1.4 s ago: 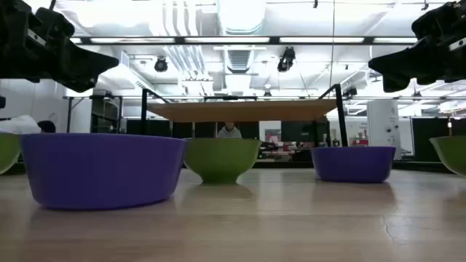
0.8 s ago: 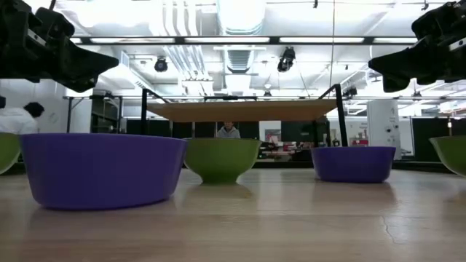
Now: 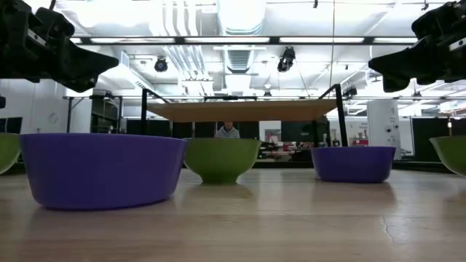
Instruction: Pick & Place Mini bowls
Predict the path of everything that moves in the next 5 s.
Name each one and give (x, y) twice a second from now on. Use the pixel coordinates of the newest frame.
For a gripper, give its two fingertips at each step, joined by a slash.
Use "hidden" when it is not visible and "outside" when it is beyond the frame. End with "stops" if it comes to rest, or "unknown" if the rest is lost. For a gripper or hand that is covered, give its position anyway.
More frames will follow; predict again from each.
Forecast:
robot's right gripper: (370, 64)/(369, 65) (370, 46)/(369, 47) (380, 22)/(378, 24) outside outside (456, 22)/(453, 26) outside outside outside outside outside

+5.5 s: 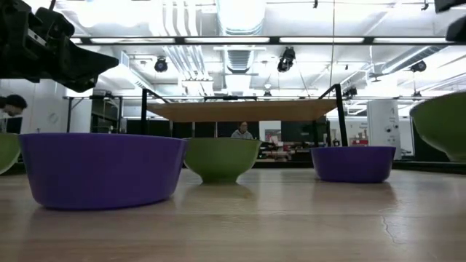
green bowl: (446, 127) (386, 74) (331, 43) (296, 48) (289, 64) (287, 91) (296, 83) (298, 86) (296, 88) (299, 92) (299, 92)
robot's right gripper: outside (424, 51)/(424, 51) (332, 27)/(332, 27) (298, 38)/(298, 38) (291, 57)/(291, 57) (292, 85)/(292, 85) (300, 74)/(300, 74) (301, 77)/(301, 77) (298, 80)/(298, 80) (301, 85)/(301, 85) (301, 85)/(301, 85)

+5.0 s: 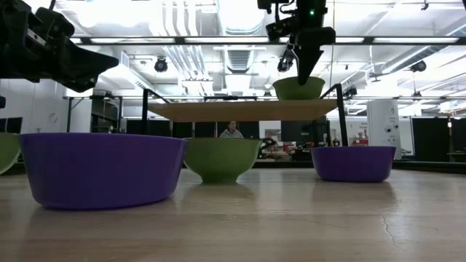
robot's right gripper: (301, 85)/(301, 85) (301, 83)/(300, 83) (292, 63)/(292, 63) (276, 34)/(275, 35) (255, 41)/(252, 41) (240, 45)/(235, 45) (230, 68)/(223, 66) (230, 96)/(220, 92) (230, 126)/(223, 119) (235, 137)/(228, 131) (233, 140)/(228, 136)

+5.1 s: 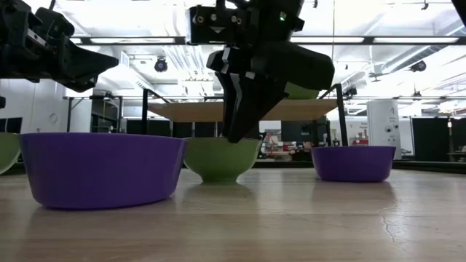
green bowl: (220, 159) (218, 153) (216, 146) (220, 87) (233, 41) (260, 15) (275, 31) (286, 58) (293, 71) (296, 76) (297, 78)
robot's right gripper: (232, 142)/(227, 138) (229, 147)/(228, 146) (227, 125)/(227, 125) (219, 62)/(219, 62) (248, 17)/(248, 17) outside (271, 6)/(271, 6) (282, 48)/(282, 48) (288, 60)/(288, 60) (292, 66)/(292, 66) (291, 67)/(291, 67)

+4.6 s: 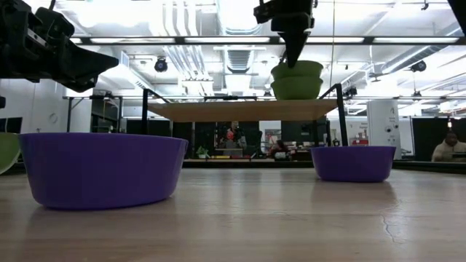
robot's right gripper: (292, 66)/(292, 66) (291, 68)/(291, 68) (293, 74)/(293, 74) (293, 74)/(293, 74) (293, 75)/(294, 74) (293, 73)/(294, 72) (294, 69)/(295, 68) (294, 67)/(295, 67) (292, 64)/(293, 63) (268, 42)/(269, 44) (245, 20)/(245, 22)

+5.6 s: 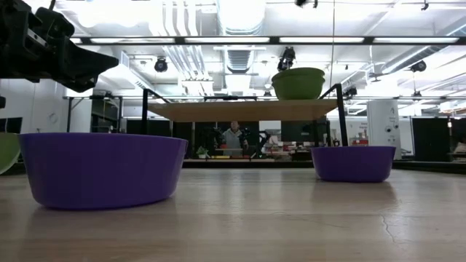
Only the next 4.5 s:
purple bowl: (353, 164) (353, 164) (353, 164) (353, 164) (346, 156) (312, 118) (271, 75) (228, 31) (224, 36) (231, 55)
robot's right gripper: (301, 8)/(301, 8) (362, 87)/(352, 87) (370, 132)/(358, 127) (367, 160)/(357, 152) (366, 160)/(365, 160) (333, 115)/(333, 115) (271, 36)/(271, 36) (230, 18)/(230, 18) (226, 33)/(226, 33) (231, 46)/(231, 46)

